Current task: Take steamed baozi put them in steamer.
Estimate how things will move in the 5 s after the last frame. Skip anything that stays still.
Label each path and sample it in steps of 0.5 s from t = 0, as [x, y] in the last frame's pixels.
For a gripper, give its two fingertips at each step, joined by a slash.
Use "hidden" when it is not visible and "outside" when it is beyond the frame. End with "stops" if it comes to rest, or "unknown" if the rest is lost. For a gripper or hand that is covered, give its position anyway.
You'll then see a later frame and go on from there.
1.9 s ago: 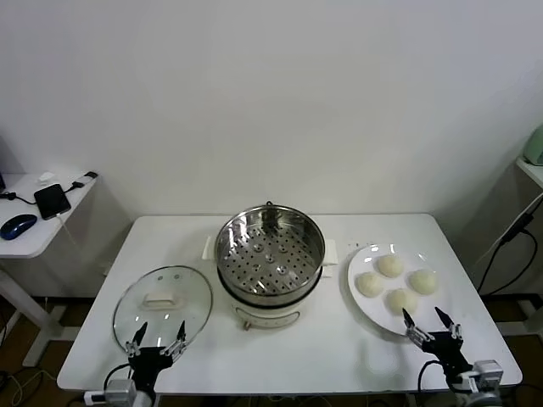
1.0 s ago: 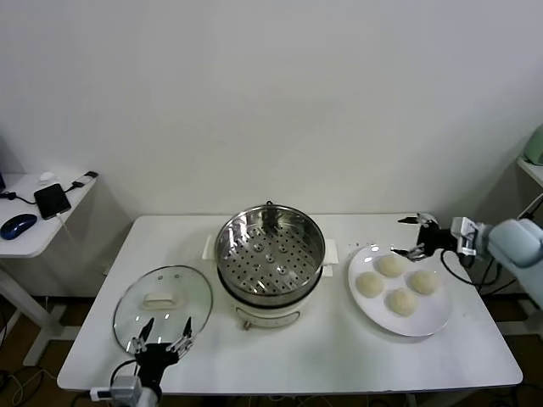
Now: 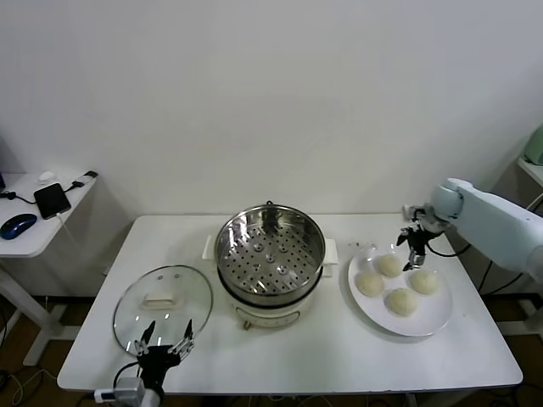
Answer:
white baozi: [390, 265] [390, 265] [386, 258] [343, 209] [293, 219] [279, 228] [274, 232] stops
robot's left gripper: [154, 324]/[189, 322] [156, 325]/[191, 323] [160, 325]/[195, 324] [161, 324]/[197, 323] [164, 325]/[200, 325] [164, 323]/[200, 323] [163, 322]/[199, 322] [165, 321]/[201, 321] [161, 324]/[198, 323] stops
robot's right gripper: [400, 247]/[405, 273] [395, 253]/[398, 276] [390, 251]/[392, 270] [345, 190]/[354, 210] [276, 214]/[299, 227] [266, 226]/[290, 233] [259, 224]/[288, 232] [312, 189]/[338, 208] [379, 235]/[391, 264] [377, 267]/[383, 294] [370, 273]/[374, 297]

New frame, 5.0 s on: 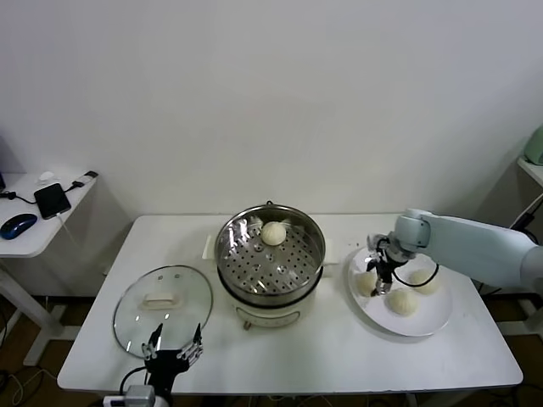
white baozi: [369, 284] [369, 259] [302, 239] [256, 237] [246, 252] stops
white baozi: [402, 302] [402, 302] [402, 302] [402, 302] [402, 302] [402, 302] [402, 302] [402, 302] [402, 302] [401, 301] [387, 271]
robot's left gripper: [161, 326]/[198, 325] [161, 325]/[198, 325] [163, 321]/[200, 321] [166, 319]/[203, 318] [167, 318]/[204, 318] [170, 318]/[207, 318] [171, 319]/[208, 319] [172, 322]/[209, 322] stops
robot's right gripper: [370, 273]/[374, 297] [368, 245]/[373, 268] [297, 194]/[300, 219] [258, 230]/[259, 255] [248, 241]/[247, 269] [253, 229]/[255, 258] [347, 210]/[356, 239] [403, 264]/[414, 294] [408, 286]/[417, 316] [402, 288]/[409, 314] [396, 274]/[402, 294]

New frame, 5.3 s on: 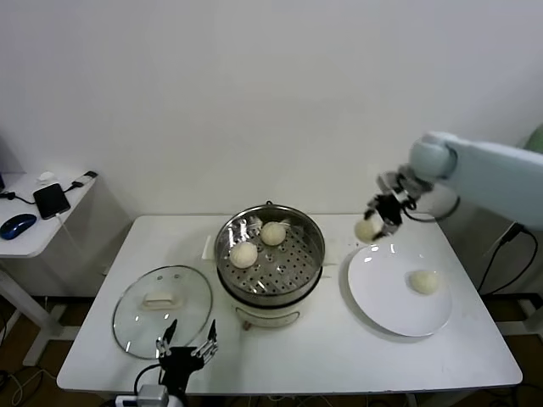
white baozi: [368, 230] [307, 253] [270, 269] [268, 275] [266, 281] stops
white baozi: [423, 282] [423, 282] [423, 282] [423, 282] [423, 282] [423, 282] [423, 282] [423, 281] [417, 274] [390, 238] [358, 224]
robot's right gripper: [364, 222]/[373, 241] [271, 227]/[294, 240] [262, 274]/[286, 279] [253, 278]/[287, 284] [287, 223]/[318, 240] [398, 213]/[416, 240] [426, 253]/[438, 281] [425, 266]/[435, 293] [424, 270]/[431, 291] [413, 249]/[419, 269] [340, 195]/[346, 216]

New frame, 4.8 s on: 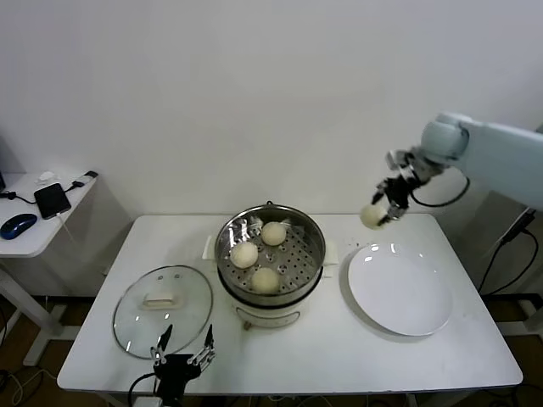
white baozi: [373, 216] [334, 235] [294, 254] stops
robot's left gripper: [171, 327]/[209, 326] [169, 325]/[208, 324] [170, 324]/[208, 323] [169, 324]/[208, 324] [164, 313]/[203, 312] [159, 297]/[198, 297] [148, 287]/[187, 291] [135, 287]/[165, 300] [149, 296]/[161, 313] [151, 285]/[157, 302] [152, 285]/[156, 298]
robot's right gripper: [375, 208]/[382, 228] [306, 212]/[311, 233] [297, 242]/[301, 263] [294, 231]/[299, 259] [304, 160]/[296, 188] [393, 157]/[369, 176] [432, 231]/[404, 238] [421, 276]/[391, 278] [416, 291]/[387, 291] [419, 298]/[388, 298] [416, 303]/[386, 303]

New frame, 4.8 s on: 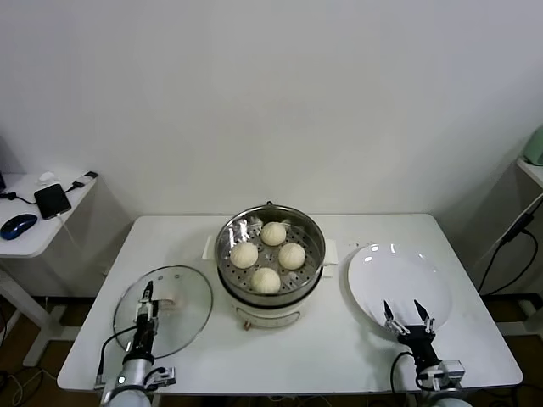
glass lid with white handle: [163, 311] [163, 311] [146, 299] [157, 261] [212, 247] [262, 244] [277, 247] [271, 249] stops
robot's left gripper: [150, 283]/[156, 300] [154, 287]/[156, 293] [140, 280]/[141, 282] [132, 236]/[134, 238] [194, 216]/[196, 218] [255, 216]/[256, 218] [267, 220]/[268, 222] [264, 222]/[264, 224] [263, 224]/[264, 227] [260, 220]/[264, 237] [213, 203]/[241, 224]
robot's right gripper: [417, 303]/[387, 302] [414, 302]/[384, 301] [415, 298]/[384, 298] [414, 293]/[383, 295] [413, 291]/[382, 294] [418, 295]/[386, 297] [424, 294]/[391, 294] [424, 293]/[391, 293] [423, 292]/[390, 292] [418, 290]/[385, 292] [416, 290]/[383, 291]

